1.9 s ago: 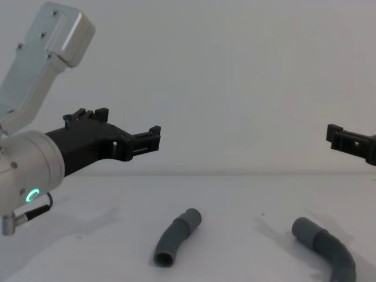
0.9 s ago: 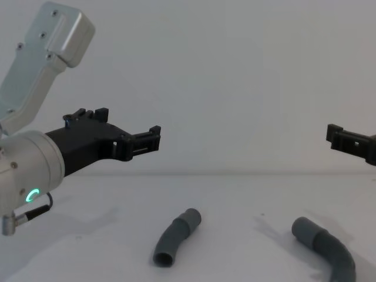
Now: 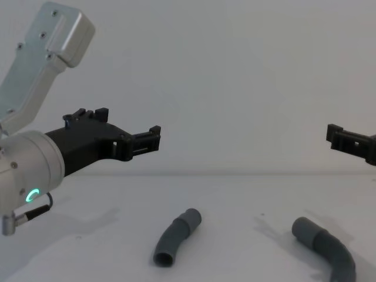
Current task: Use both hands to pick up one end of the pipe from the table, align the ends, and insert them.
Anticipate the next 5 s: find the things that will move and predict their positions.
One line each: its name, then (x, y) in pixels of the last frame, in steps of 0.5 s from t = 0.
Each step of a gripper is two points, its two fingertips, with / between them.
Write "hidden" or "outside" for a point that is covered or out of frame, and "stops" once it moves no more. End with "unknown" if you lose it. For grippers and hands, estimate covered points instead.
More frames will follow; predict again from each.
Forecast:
left gripper: (156, 133)/(103, 114) (156, 133)/(103, 114) (163, 149)/(112, 129) (174, 172)/(125, 151) (188, 198)/(140, 176) (198, 213)/(150, 191) (207, 227)/(158, 204) (211, 233)/(163, 210) (216, 239)/(167, 216) (207, 240)/(178, 226) (199, 238)/(187, 230)

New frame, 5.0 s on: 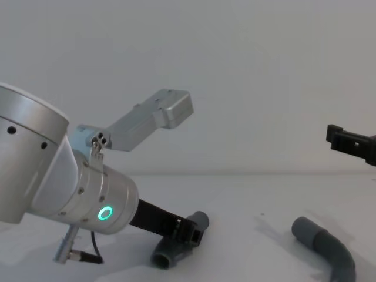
gray hose with open socket: (331, 249) (331, 249) (331, 249) (331, 249) (331, 249) (331, 249) (331, 249) (334, 249) (336, 248) (337, 248) (339, 240)
right gripper: (331, 132)/(375, 116) (333, 149)/(375, 132) (320, 186)/(369, 169) (307, 223)/(363, 206) (305, 237)/(361, 221) (306, 245)/(361, 230) (308, 251)/(359, 238) (317, 251)/(353, 240) (326, 251)/(347, 243) (330, 251)/(344, 244) (330, 242)/(345, 235)

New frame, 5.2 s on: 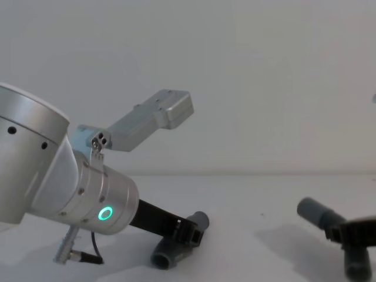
gray hose with white connector: (180, 238) (180, 238) (181, 223) (180, 196) (187, 180) (196, 171) (197, 172) (204, 173) (210, 184) (212, 185) (213, 186)
gray hose with open socket: (340, 231) (347, 179) (355, 149) (364, 153) (367, 160) (365, 167) (365, 179) (363, 187) (361, 192) (359, 195) (356, 198)
left gripper: (199, 238)/(187, 230) (199, 238)/(187, 230) (200, 224)/(189, 216) (200, 200)/(188, 190) (206, 185)/(194, 174) (216, 178)/(202, 164) (213, 180)/(201, 165) (219, 183)/(207, 166) (224, 195)/(212, 177) (225, 196)/(214, 178) (226, 197)/(215, 178)
right gripper: (330, 233)/(345, 227) (339, 180)/(355, 173) (351, 155)/(367, 145) (361, 163)/(374, 150) (365, 173)/(375, 158) (366, 182)/(375, 166) (367, 196)/(375, 178) (364, 203)/(370, 182) (362, 207)/(365, 186) (359, 210)/(362, 189) (357, 213)/(359, 193)

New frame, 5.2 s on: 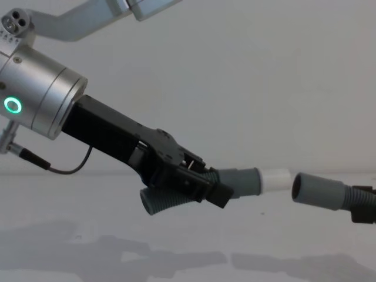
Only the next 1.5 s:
gray hose with white connector: (214, 186) (217, 187) (220, 187) (224, 187)
left gripper: (227, 197)/(216, 179) (231, 197)/(219, 179) (235, 198)/(223, 179) (239, 198)/(226, 179)

